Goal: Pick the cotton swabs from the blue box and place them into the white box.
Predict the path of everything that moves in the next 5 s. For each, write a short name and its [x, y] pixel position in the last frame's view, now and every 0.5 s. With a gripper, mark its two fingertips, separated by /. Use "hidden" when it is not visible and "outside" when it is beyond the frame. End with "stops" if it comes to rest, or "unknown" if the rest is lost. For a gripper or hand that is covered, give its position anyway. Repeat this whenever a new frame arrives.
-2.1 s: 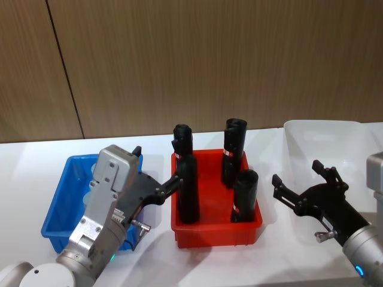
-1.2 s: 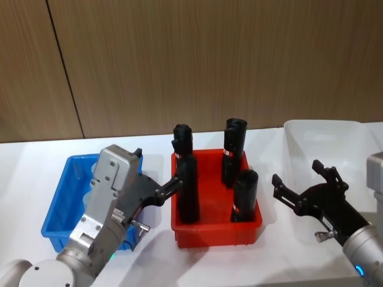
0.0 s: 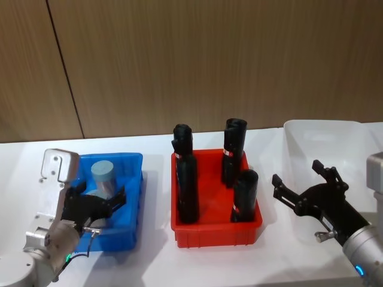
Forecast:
cotton swab jar with blue lid: [98, 209] [98, 209] [98, 209] [98, 209] [99, 208] [101, 200] [114, 188] [133, 175] [155, 177] [178, 190] [189, 198]
robot's left gripper: [85, 186]/[121, 193] [78, 197]/[113, 201] [73, 200]/[109, 202] [73, 202]/[108, 204] [83, 204]/[106, 205] [84, 196]/[107, 199] [97, 176]/[119, 181] [117, 163]/[138, 173] [142, 163]/[161, 176] [165, 174]/[180, 190] [179, 183]/[190, 201]

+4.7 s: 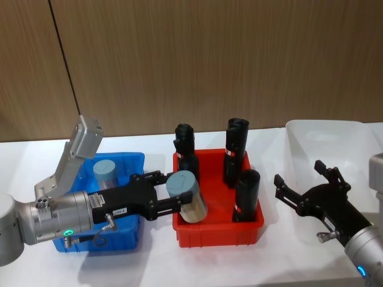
cotton swab jar with blue lid: [187, 197] [190, 199] [192, 202] [193, 204] [193, 204] [194, 204] [195, 204] [194, 204] [192, 205] [196, 203] [209, 199]
robot's left gripper: [173, 179]/[186, 197] [181, 184]/[192, 203] [183, 185]/[193, 204] [183, 186]/[193, 205] [183, 186]/[193, 205] [183, 186]/[193, 205] [183, 186]/[193, 205] [183, 186]/[193, 205] [183, 186]/[193, 205] [183, 186]/[193, 205] [180, 182]/[195, 210]
robot's right gripper: [275, 177]/[314, 163] [275, 177]/[313, 163] [265, 185]/[301, 166] [249, 202]/[279, 176] [226, 220]/[250, 188] [208, 226]/[228, 193] [199, 228]/[219, 194] [190, 228]/[210, 195] [184, 224]/[200, 197] [180, 221]/[193, 200] [178, 221]/[191, 200]

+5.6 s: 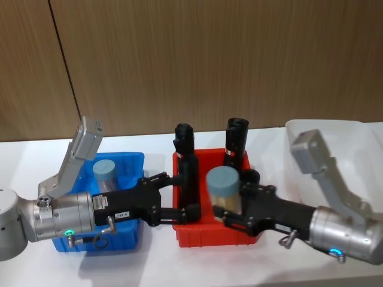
cotton swab jar with blue lid: [224, 194] [276, 172] [314, 154] [326, 170] [338, 185] [346, 194] stops
robot's left gripper: [180, 182]/[195, 210] [180, 182]/[195, 210] [180, 182]/[195, 210] [180, 182]/[195, 210] [180, 182]/[195, 210] [180, 181]/[196, 210] [178, 178]/[199, 205] [173, 173]/[199, 199] [166, 168]/[196, 192] [157, 161]/[190, 183] [145, 155]/[182, 175]
robot's right gripper: [209, 210]/[223, 190] [261, 187]/[278, 169] [300, 163]/[320, 150] [320, 157]/[341, 148] [323, 160]/[350, 150] [320, 161]/[353, 149] [301, 168]/[335, 155] [284, 174]/[320, 160] [275, 177]/[314, 163] stops

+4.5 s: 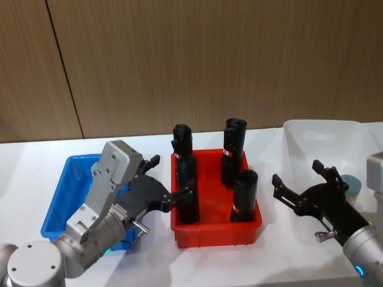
black roll with red label: [245, 198] [245, 198] [245, 198] [245, 198] [245, 198] [245, 198] [245, 198] [245, 198] [246, 197] [246, 184] [268, 146]
robot's left gripper: [157, 161]/[190, 183] [145, 155]/[182, 175] [138, 153]/[177, 170] stops
robot's right gripper: [275, 177]/[314, 163] [275, 176]/[314, 163] [275, 177]/[314, 163] [273, 178]/[311, 164] [257, 193]/[291, 174] [244, 200]/[275, 180] [234, 198]/[263, 179] [229, 193]/[255, 176] [232, 187]/[247, 177] [233, 170]/[247, 162] [257, 127]/[271, 120]

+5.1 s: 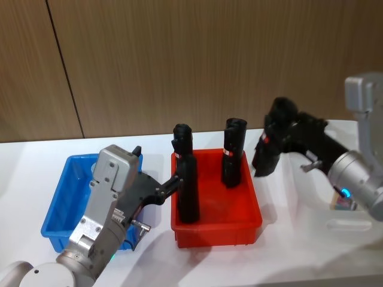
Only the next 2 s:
black roll with red label: [274, 138] [309, 112] [318, 124] [318, 165] [328, 174]
robot's right gripper: [265, 119]/[280, 112] [303, 92]/[320, 86] [312, 104]/[328, 99] [308, 122]/[328, 116] [305, 127]/[340, 116]

